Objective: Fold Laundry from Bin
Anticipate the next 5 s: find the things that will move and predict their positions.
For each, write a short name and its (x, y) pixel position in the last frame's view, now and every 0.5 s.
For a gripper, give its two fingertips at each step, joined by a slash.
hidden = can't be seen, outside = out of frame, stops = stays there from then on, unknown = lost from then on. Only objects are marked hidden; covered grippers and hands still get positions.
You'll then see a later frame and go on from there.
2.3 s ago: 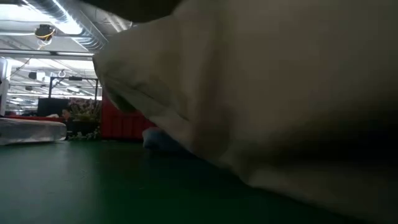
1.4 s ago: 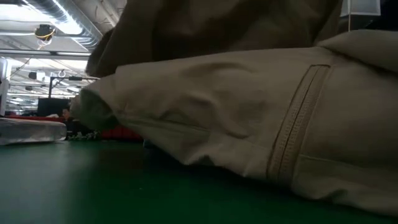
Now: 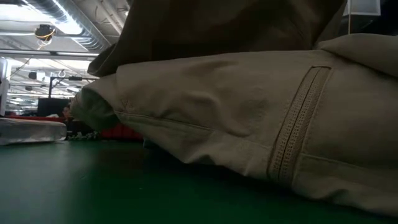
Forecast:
khaki pants with zipper pocket: (264, 93) (264, 93) (271, 98) (277, 103) (277, 103) (279, 105) (279, 105) (280, 106) (280, 113) (280, 116) (280, 116)
left gripper: outside outside outside outside (118, 86)/(131, 83) (98, 108)/(110, 106) (86, 113)/(95, 111) (59, 116)/(66, 114) (58, 116)/(65, 114) (59, 116)/(65, 114) (62, 114)/(68, 113)

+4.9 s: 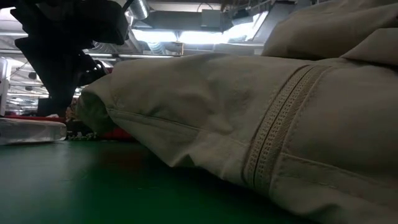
left gripper: (60, 116)/(66, 114) (65, 113)/(71, 111) (65, 113)/(72, 111) (65, 113)/(72, 111) (67, 112)/(73, 111) (70, 112)/(76, 111) outside outside outside outside outside
right gripper: outside (343, 29)/(352, 25) (354, 23)/(364, 19) (374, 13)/(383, 10) (386, 7)/(394, 5) outside outside outside outside outside outside

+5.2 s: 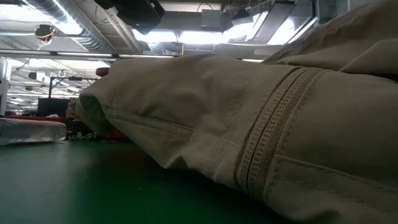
left gripper: outside outside outside outside outside outside outside (96, 115)/(105, 113) (69, 146)/(79, 145) (71, 125)/(83, 124) (96, 112)/(107, 110)

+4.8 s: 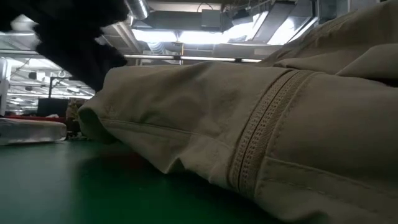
khaki pants with zipper pocket: (276, 126) (274, 127) (240, 124) (206, 116) (199, 112) stops
left gripper: (103, 98)/(113, 96) (86, 132)/(97, 130) outside outside outside outside outside outside outside outside outside

